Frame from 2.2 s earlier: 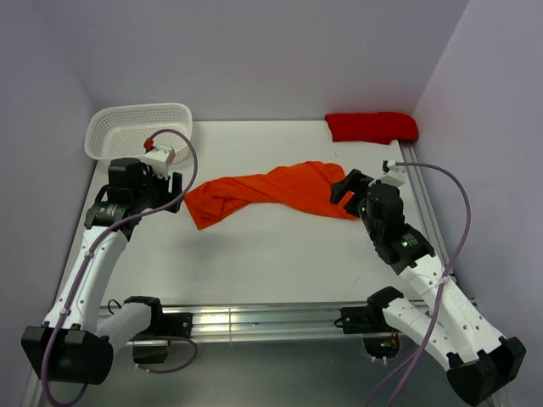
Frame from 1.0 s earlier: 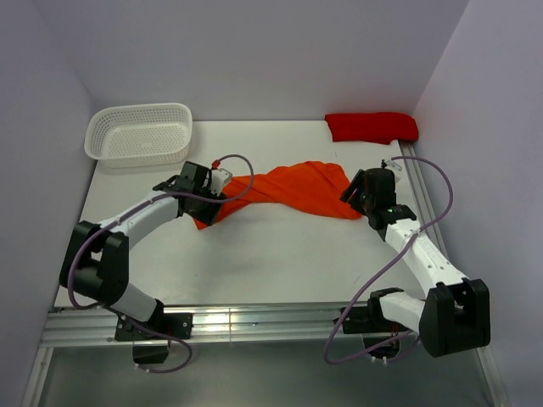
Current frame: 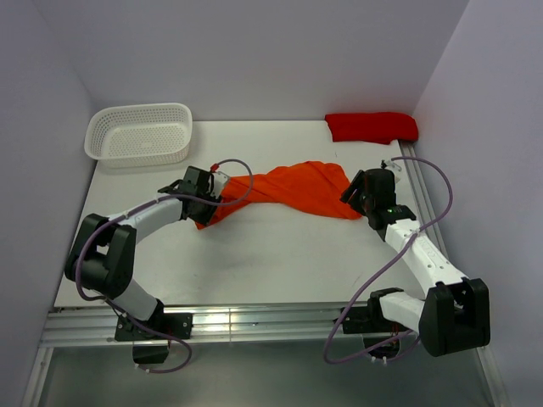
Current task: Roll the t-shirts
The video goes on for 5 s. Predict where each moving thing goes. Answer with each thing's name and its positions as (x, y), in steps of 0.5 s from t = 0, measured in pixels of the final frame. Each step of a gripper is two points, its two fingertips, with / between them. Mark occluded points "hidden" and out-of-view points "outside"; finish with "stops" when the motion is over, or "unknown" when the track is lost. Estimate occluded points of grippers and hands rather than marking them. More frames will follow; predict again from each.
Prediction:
orange t-shirt: (281, 190) (281, 190) (281, 190) (281, 190) (288, 188) (300, 184) (313, 191) (315, 198) (315, 199) (315, 200) (305, 193)
robot's left gripper: (200, 215)/(209, 220) (204, 217)/(204, 217) (205, 209)/(205, 209) (205, 210)/(205, 210) (205, 205)/(205, 205) (184, 173)/(184, 173) (212, 201)/(218, 205) (234, 208)/(243, 215) (241, 208)/(250, 217) (244, 211)/(245, 212) (238, 188)/(238, 188)
robot's right gripper: (344, 194)/(359, 203) (344, 197)/(359, 206) (339, 173)/(351, 179) (340, 193)/(352, 199) (345, 189)/(345, 189) (366, 142)/(366, 142) (370, 146)/(370, 146) (367, 152)/(367, 152) stops

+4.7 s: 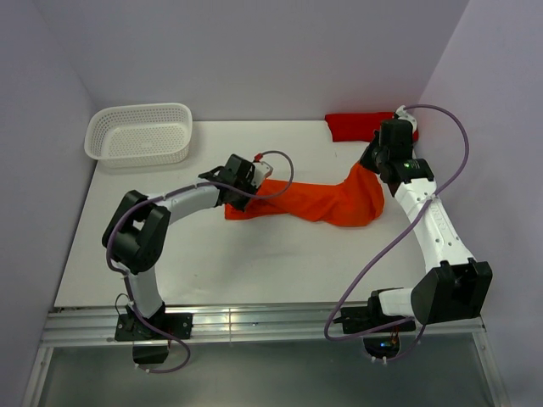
orange t-shirt: (315, 200) (297, 186) (292, 182) (309, 202) (302, 209) stops
robot's left gripper: (246, 205)/(246, 205) (222, 171)/(222, 171) (190, 161)/(190, 161) (193, 177)/(193, 177) (202, 201)/(202, 201) (199, 188)/(204, 190) (189, 193)/(198, 196) (194, 211)/(202, 214) (196, 214)/(203, 217) (201, 217)/(201, 217) (201, 216)/(201, 216)
robot's right gripper: (365, 158)/(365, 158) (370, 147)/(370, 147) (390, 137)/(390, 137) (390, 133)/(390, 133) (361, 162)/(361, 162) (367, 159)/(369, 160) (367, 159)/(381, 168) (365, 178)/(378, 187) (364, 185)/(377, 195) (366, 190)/(379, 199) (367, 193)/(380, 204)

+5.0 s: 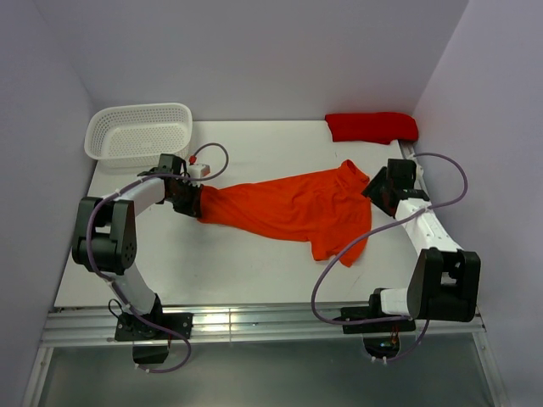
orange t-shirt: (303, 209) (303, 209) (303, 209) (303, 209) (300, 207) (297, 202) (305, 198) (298, 193) (295, 184) (281, 151) (278, 173)
robot's left gripper: (201, 216)/(201, 216) (201, 215)/(201, 215) (202, 215)/(202, 215) (202, 215)/(202, 215) (201, 215)/(201, 215) (196, 203)/(196, 203) (178, 164)/(178, 164) (153, 136)/(153, 136) (188, 114)/(188, 114) (167, 74)/(167, 74) (178, 202)/(178, 202)
robot's right gripper: (367, 194)/(380, 205) (374, 209)/(383, 218) (368, 218)/(376, 225) (363, 218)/(369, 223) (365, 218)/(365, 218) (379, 186)/(379, 186) (405, 144)/(405, 144) (419, 134)/(419, 134) (382, 83)/(382, 83) (373, 40)/(373, 40) (354, 178)/(354, 178)

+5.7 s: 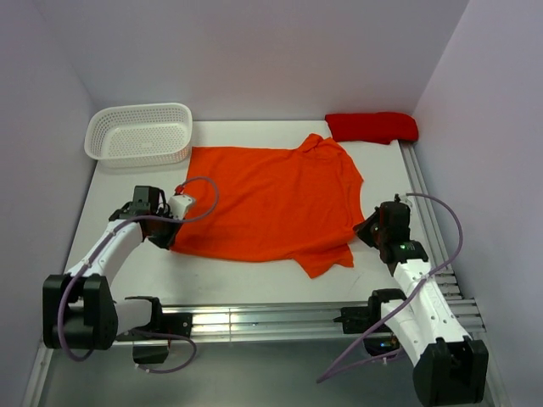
robot's left gripper: (174, 243)/(174, 243) (178, 214)/(178, 214) (180, 217)/(180, 217) (181, 216)/(181, 216) (181, 215)/(181, 215) (179, 218)/(179, 218) (175, 228)/(175, 228) (176, 231)/(176, 231) (176, 232)/(176, 232) (180, 214)/(180, 214) (183, 204)/(183, 204)
robot's right gripper: (356, 228)/(356, 228) (353, 205)/(359, 209) (351, 227)/(360, 233) (345, 243)/(353, 250) (343, 255)/(350, 260) (352, 244)/(352, 244) (363, 248)/(363, 248) (361, 245)/(361, 245) (362, 245)/(362, 245) (357, 232)/(357, 232) (360, 202)/(360, 202)

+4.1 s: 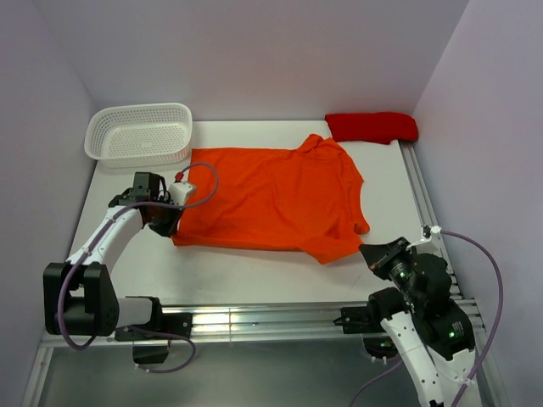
orange t-shirt: (275, 198) (274, 196) (274, 191) (275, 189) stops
robot's left gripper: (176, 232)/(176, 232) (181, 210)/(181, 210) (183, 202)/(183, 202) (184, 191)/(184, 191) (182, 192)/(187, 194) (172, 177)/(189, 182) (177, 187)/(192, 193) (180, 193)/(195, 199) (182, 193)/(195, 199) (183, 197)/(196, 202) (184, 204)/(198, 210)
robot's right gripper: (361, 245)/(361, 245) (356, 227)/(356, 227) (361, 199)/(361, 199) (358, 189)/(358, 189) (354, 188)/(354, 188) (342, 176)/(348, 179) (320, 191)/(327, 193) (314, 208)/(322, 212) (314, 202)/(314, 202) (305, 181)/(309, 183) (328, 183)/(340, 189)

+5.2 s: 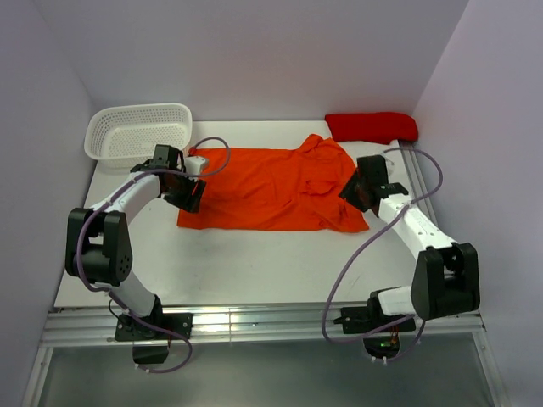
robot's left gripper: (185, 204)/(198, 211) (186, 204)/(199, 211) (187, 205)/(199, 211) (186, 208)/(198, 214) (185, 213)/(198, 220) (185, 214)/(198, 221) (186, 217)/(198, 223) (186, 217)/(198, 223) (187, 210)/(201, 217) (187, 201)/(201, 207) (187, 201)/(200, 208)
robot's right gripper: (341, 196)/(351, 202) (335, 206)/(343, 213) (344, 205)/(344, 205) (356, 207)/(356, 207) (358, 208)/(366, 213) (356, 221)/(363, 225) (364, 232)/(364, 232) (367, 230)/(371, 234) (361, 194)/(363, 196) (334, 197)/(334, 197) (327, 186)/(327, 186)

